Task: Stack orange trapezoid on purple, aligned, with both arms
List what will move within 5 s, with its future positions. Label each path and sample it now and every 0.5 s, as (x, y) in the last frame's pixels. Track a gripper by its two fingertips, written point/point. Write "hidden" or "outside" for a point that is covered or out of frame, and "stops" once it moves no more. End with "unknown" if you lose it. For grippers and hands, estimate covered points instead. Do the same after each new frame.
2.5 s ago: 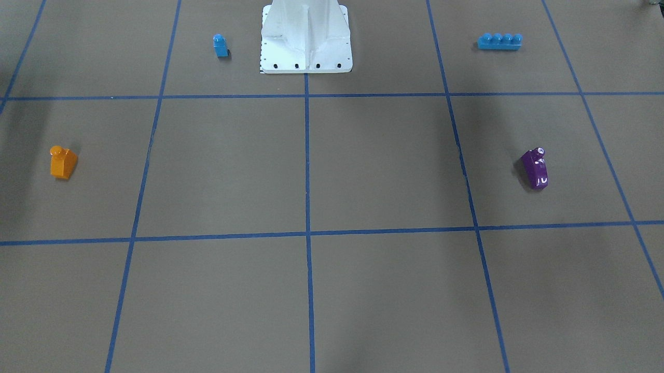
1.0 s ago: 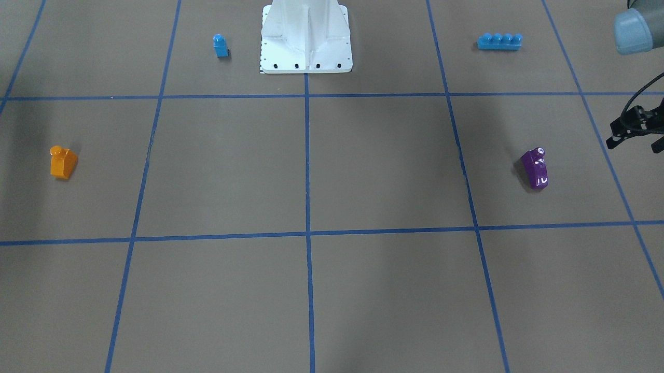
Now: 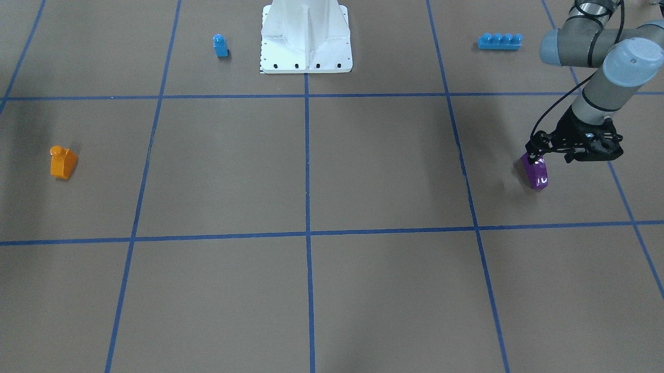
purple trapezoid block: (534, 169) (533, 167) (531, 166) (512, 167) (443, 176) (374, 188) (331, 197) (307, 202) stops
robot's left gripper: (565, 162)/(530, 163) (556, 164)/(522, 164) (543, 165)/(529, 165) (528, 157)/(516, 157) (462, 164)/(448, 162) (370, 183)/(356, 179) (323, 199)/(310, 195) (316, 198)/(303, 194) (314, 200)/(301, 196) (319, 205)/(292, 196) (338, 210)/(298, 199)

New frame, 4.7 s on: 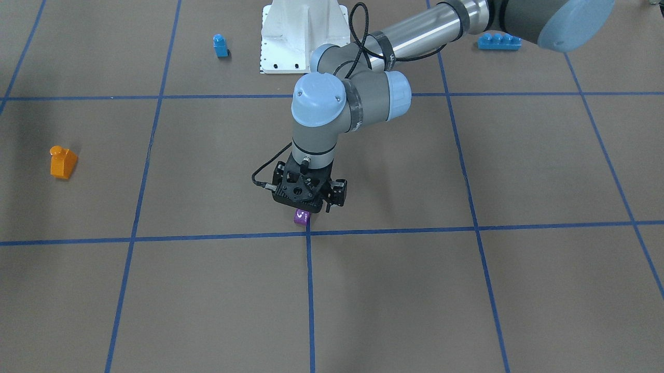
orange trapezoid block: (63, 163) (63, 163) (63, 163) (63, 163) (65, 163) (77, 165) (89, 168) (161, 170) (225, 173) (270, 178) (308, 183)
robot's left gripper: (324, 209)/(290, 198) (345, 206)/(303, 196) (393, 191)/(349, 180) (417, 187)/(373, 176) (419, 187)/(375, 176) (421, 187)/(377, 177) (455, 187)/(411, 176) (517, 195)/(471, 183) (576, 195)/(528, 183) (604, 192)/(557, 180) (605, 193)/(558, 181)
robot's right gripper: outside (11, 170)/outside (50, 159)/(14, 158) (73, 156)/(37, 156) (79, 157)/(46, 157) (75, 159)/(59, 159) (99, 164)/(86, 164) (158, 174)/(144, 174) (252, 158)/(237, 157) (307, 166)/(293, 162) (316, 180)/(303, 175)

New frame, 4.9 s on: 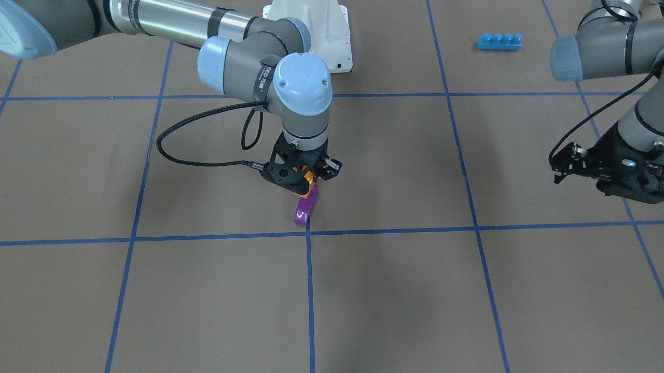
robot's left gripper: (605, 192)/(558, 181) (604, 193)/(557, 181) (604, 193)/(557, 181) (604, 192)/(557, 181) (604, 192)/(557, 181) (603, 193)/(556, 181) (603, 193)/(557, 182) (612, 194)/(565, 183) (652, 194)/(601, 180) outside outside
robot's right gripper: (316, 179)/(303, 174) (316, 181)/(303, 176) (318, 184)/(305, 179) (317, 186)/(304, 181) (318, 188)/(305, 184) (318, 191)/(306, 187) (326, 192)/(302, 183) (305, 190)/(267, 177) (174, 200)/(133, 193) (40, 194)/outside outside

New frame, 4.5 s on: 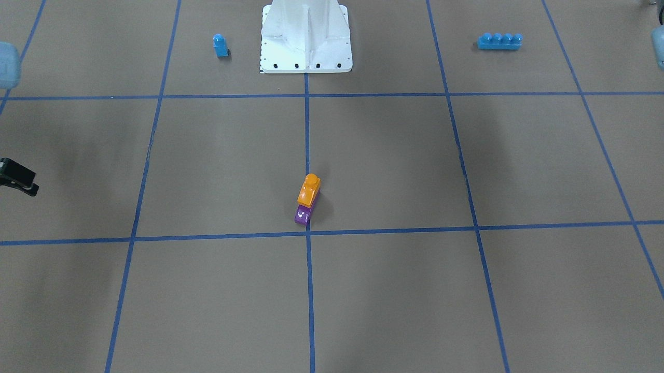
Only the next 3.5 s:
robot's right gripper: (36, 193)/outside outside outside outside outside outside outside outside

